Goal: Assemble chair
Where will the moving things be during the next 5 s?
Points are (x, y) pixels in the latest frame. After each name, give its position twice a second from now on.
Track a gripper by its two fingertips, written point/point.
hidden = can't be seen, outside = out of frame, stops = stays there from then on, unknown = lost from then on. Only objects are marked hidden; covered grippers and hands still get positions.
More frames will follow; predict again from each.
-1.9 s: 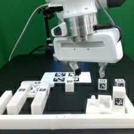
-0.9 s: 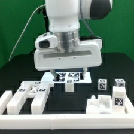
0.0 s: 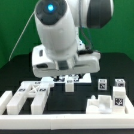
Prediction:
white chair leg: (70, 84) (70, 84) (70, 84) (70, 83) (71, 80) (72, 77) (75, 75) (81, 76) (88, 76) (88, 78) (88, 84)
gripper: (60, 79)/(79, 77) (62, 81)/(81, 79) (62, 85)/(80, 84) (66, 85)/(74, 84) (66, 85)/(74, 84) (69, 72)/(77, 71) (72, 73)/(81, 72) (76, 66)/(86, 65) (84, 69)/(94, 68) (81, 70)/(92, 70) (82, 75)/(93, 75)

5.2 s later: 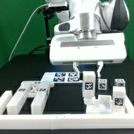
white chair leg: (89, 87) (93, 92) (93, 95) (93, 98) (91, 98) (91, 98) (92, 98) (93, 99) (94, 99) (94, 100) (95, 100)
white chair leg: (119, 100) (119, 100) (119, 100) (118, 100) (118, 100) (118, 100) (118, 100) (120, 100) (121, 100) stops
gripper: (83, 80)/(94, 79) (87, 84)/(98, 83) (87, 87)/(98, 86) (87, 91)/(97, 90) (83, 91)/(101, 90) (80, 91)/(104, 90) (78, 85)/(103, 84) (77, 91)/(102, 89) (87, 96)/(102, 95) (91, 95)/(100, 96) (100, 94)/(104, 98)

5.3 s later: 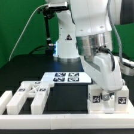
gripper: (100, 94)/(104, 98) (88, 89)/(109, 92) (87, 92)/(107, 92) (93, 91)/(101, 93) (96, 90)/(100, 93) (87, 92)/(107, 94) (84, 94)/(109, 94) (86, 96)/(101, 95) (89, 95)/(99, 96) (93, 94)/(97, 97) (90, 93)/(101, 98)

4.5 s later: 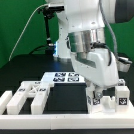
white chair leg: (122, 100) (121, 101) (121, 101) (121, 101) (121, 100) (121, 98) (121, 97) (121, 101) stops
gripper: (93, 94)/(97, 97) (90, 93)/(101, 98) (83, 95)/(106, 96) (80, 97)/(104, 93) (86, 95)/(98, 95) (90, 93)/(99, 95) (94, 92)/(97, 96) (96, 94)/(96, 98) (97, 91)/(95, 101) (95, 78)/(96, 85) (94, 78)/(97, 84)

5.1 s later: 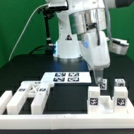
white chair leg: (94, 101) (94, 101) (94, 101) (94, 101) (94, 101) (94, 101) (94, 101) (94, 101) (89, 97) (68, 77) (70, 80)
white chair leg: (121, 101) (121, 101) (121, 101) (121, 101) (121, 101) (121, 101) (121, 101) (120, 101) (115, 97) (93, 77) (96, 79)
white chair seat: (106, 107) (106, 107) (106, 107) (106, 107) (106, 107) (106, 107) (106, 107) (106, 106) (101, 102) (80, 81) (81, 80)
gripper: (93, 76)/(99, 81) (87, 77)/(106, 79) (80, 79)/(103, 78) (75, 80)/(99, 79) (74, 94)/(98, 94) (75, 108)/(99, 108) (79, 109)/(95, 109) (86, 109)/(88, 109) (85, 108)/(87, 108) (60, 83)/(61, 83) (63, 77)/(64, 77)

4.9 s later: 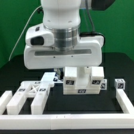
white chair leg: (70, 79) (71, 81) (69, 93) (63, 97) (62, 98) (62, 99) stops
white chair leg: (97, 79) (94, 80) (92, 92) (85, 98) (84, 98) stops
white chair seat: (81, 81) (80, 75) (78, 81) (73, 83) stops
gripper: (62, 78)/(64, 78) (63, 74)/(64, 74) (62, 84)/(63, 84) (58, 84)/(59, 84) (58, 85)/(59, 85) (52, 85)/(63, 86) (48, 85)/(67, 87) (46, 85)/(66, 87) (42, 81)/(65, 82) (32, 79)/(54, 79) (24, 83)/(47, 83)

